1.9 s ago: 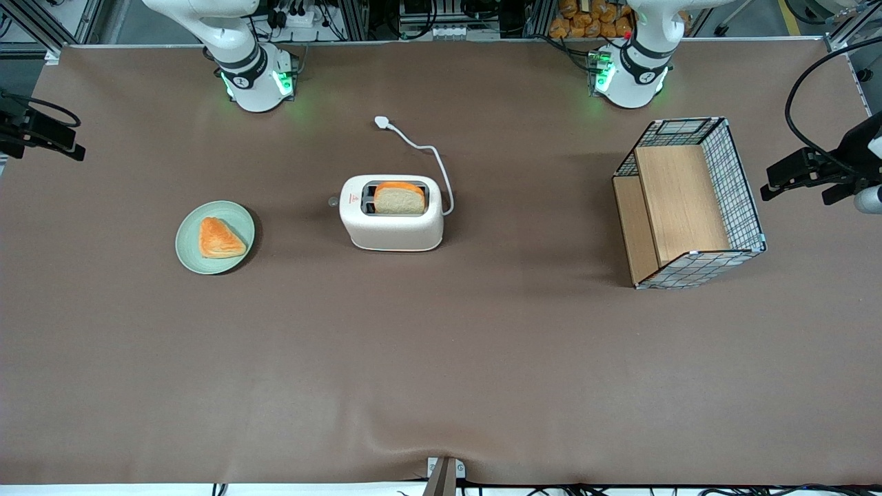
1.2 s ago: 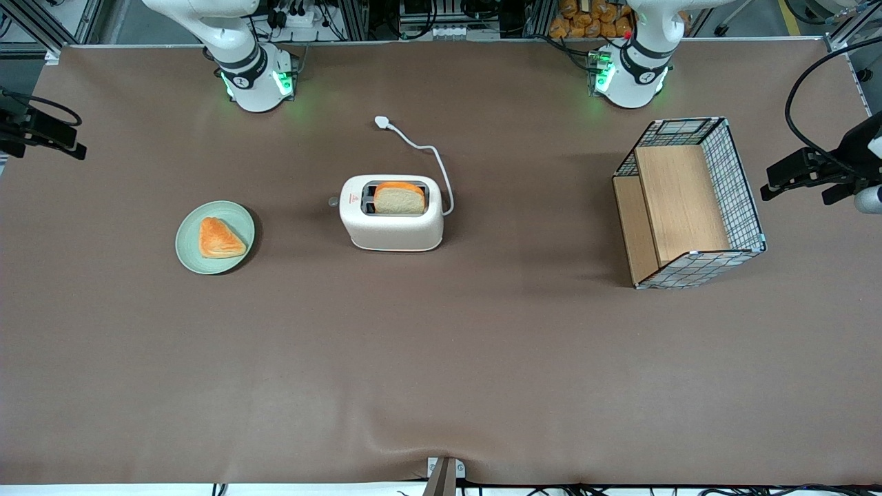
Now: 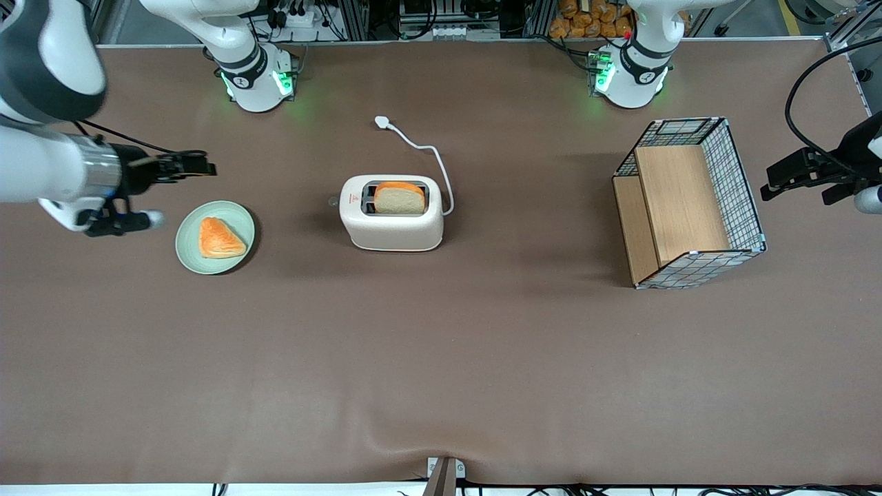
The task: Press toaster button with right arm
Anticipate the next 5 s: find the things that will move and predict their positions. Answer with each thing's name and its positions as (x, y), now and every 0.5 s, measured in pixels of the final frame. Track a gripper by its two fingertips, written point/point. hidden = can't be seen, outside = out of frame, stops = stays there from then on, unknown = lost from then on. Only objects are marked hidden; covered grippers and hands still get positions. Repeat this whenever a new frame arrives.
gripper: (178, 177)/(215, 169) (262, 183)/(273, 180) (302, 193)/(303, 193) (320, 193)/(320, 193) (327, 195)/(327, 195) (329, 198)/(329, 198) (331, 200)/(331, 200) (332, 202)/(333, 202) (338, 206)/(338, 206) stops

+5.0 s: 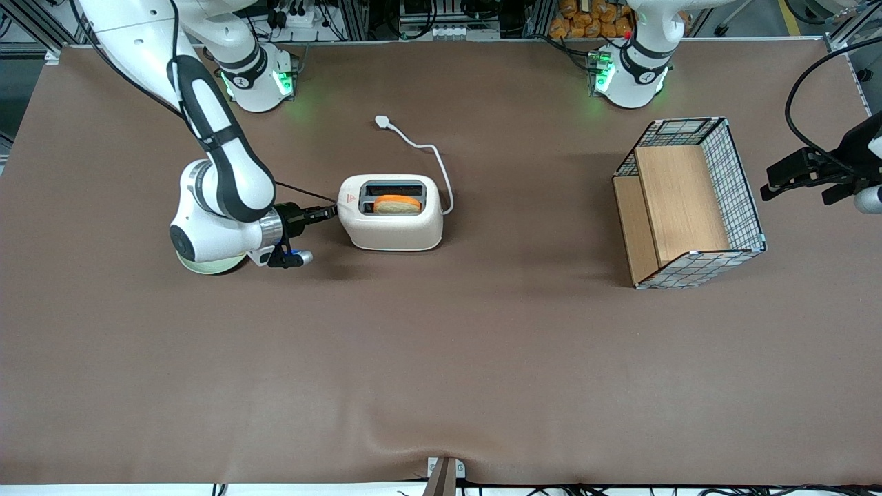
gripper: (339, 209)/(340, 209) (340, 209)/(340, 209) (338, 211)/(338, 211) (339, 212)/(339, 212) (340, 211)/(340, 211) (342, 211)/(342, 211) (333, 212)/(335, 212) (299, 221)/(314, 218) (230, 237)/(258, 228) (127, 220)/(171, 207) (74, 207)/(126, 198)

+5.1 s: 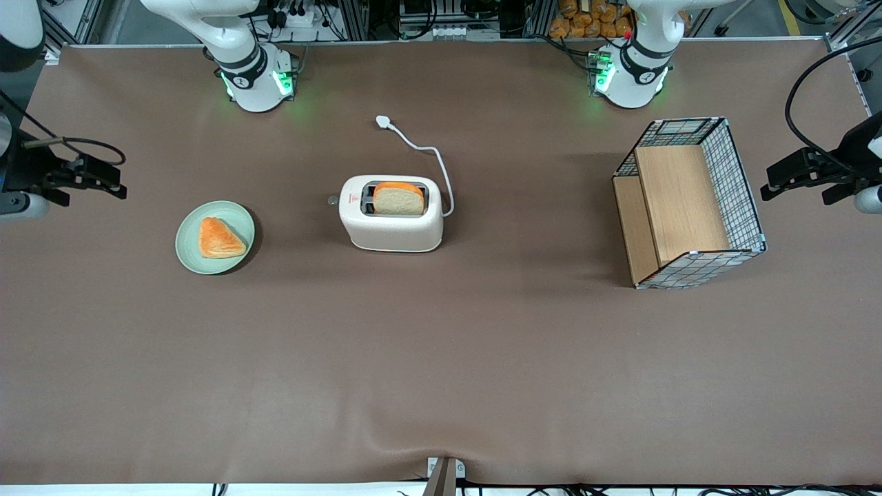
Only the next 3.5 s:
gripper: (71, 201)/(123, 194) (62, 178)/(115, 176) (52, 164)/(106, 163) (49, 154)/(102, 156) stops

